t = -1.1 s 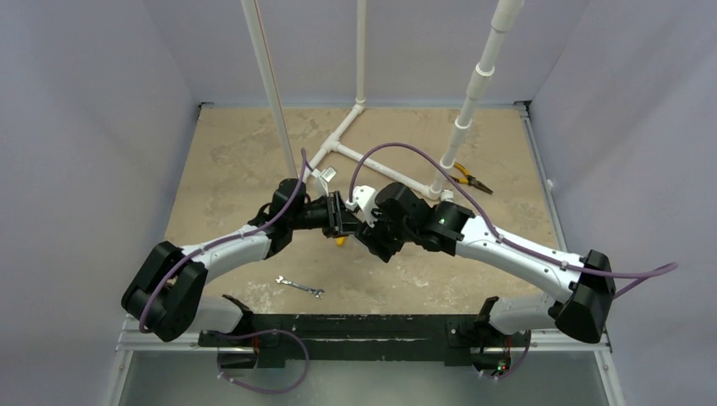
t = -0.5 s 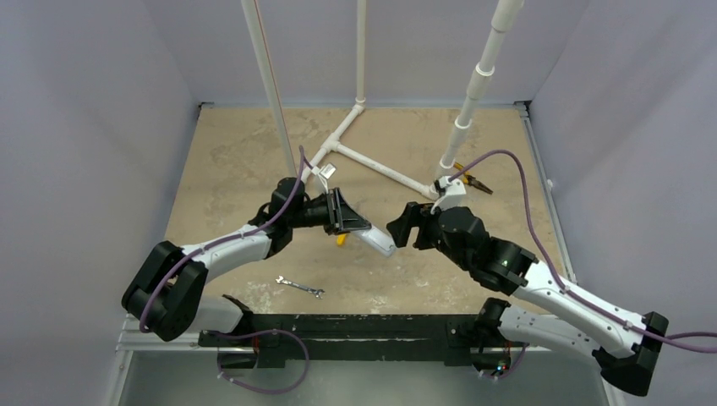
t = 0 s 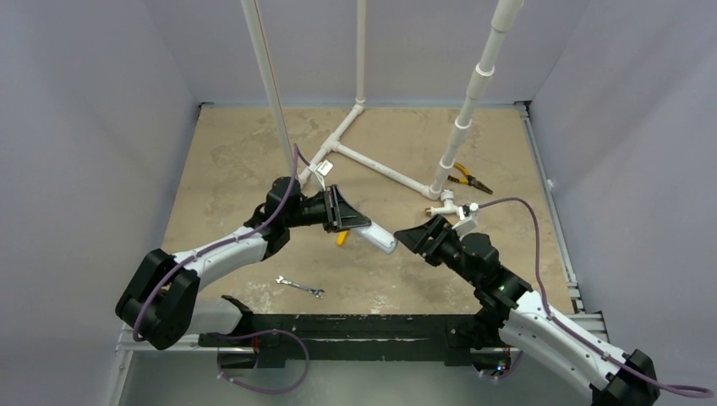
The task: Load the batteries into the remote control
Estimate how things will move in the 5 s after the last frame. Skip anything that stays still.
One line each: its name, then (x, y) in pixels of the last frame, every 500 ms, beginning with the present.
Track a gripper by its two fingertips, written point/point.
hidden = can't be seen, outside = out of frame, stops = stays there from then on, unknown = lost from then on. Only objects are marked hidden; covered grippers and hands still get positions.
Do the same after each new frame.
white remote control: (374, 233) (374, 233) (374, 233) (374, 233) (374, 233) (377, 229) (379, 227) (379, 227) (379, 227) (382, 229) (398, 217)
robot's left gripper: (368, 222)/(370, 221) (368, 222)/(370, 220) (368, 220)/(370, 219) (368, 220)/(370, 219) (368, 219)/(370, 218) (371, 216)/(372, 214) (373, 214)/(375, 212) (374, 215)/(375, 213) (373, 215)/(374, 213) (365, 218)/(375, 212) (340, 206)/(359, 203)
robot's right gripper: (395, 232)/(409, 242) (391, 231)/(399, 237) (387, 236)/(393, 240) (385, 237)/(390, 240) (385, 237)/(389, 240) (383, 234)/(387, 238) (382, 227)/(383, 230) (384, 228)/(384, 229) (384, 228)/(384, 229) (386, 232)/(387, 231) (402, 223)/(407, 223)

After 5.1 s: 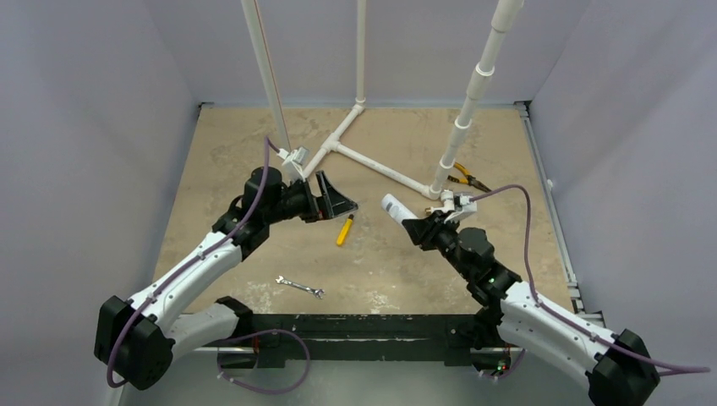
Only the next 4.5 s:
white remote control: (401, 214) (391, 225) (393, 233) (386, 249) (391, 251) stops
robot's left gripper: (336, 208)/(356, 205) (324, 210)/(347, 207) (317, 207)/(340, 203) (311, 205)/(334, 200) (312, 206)/(335, 201) (307, 209)/(331, 203) (292, 212)/(319, 204) (287, 212)/(314, 203) (282, 215)/(311, 206) (280, 213)/(309, 204)
robot's right gripper: (404, 221)/(410, 220) (392, 231)/(399, 227) (390, 238)/(396, 234) (381, 252)/(386, 248) (388, 262)/(399, 255) (382, 267)/(398, 256) (370, 266)/(390, 254) (385, 227)/(405, 220) (399, 230)/(418, 227) (421, 212)/(447, 212)

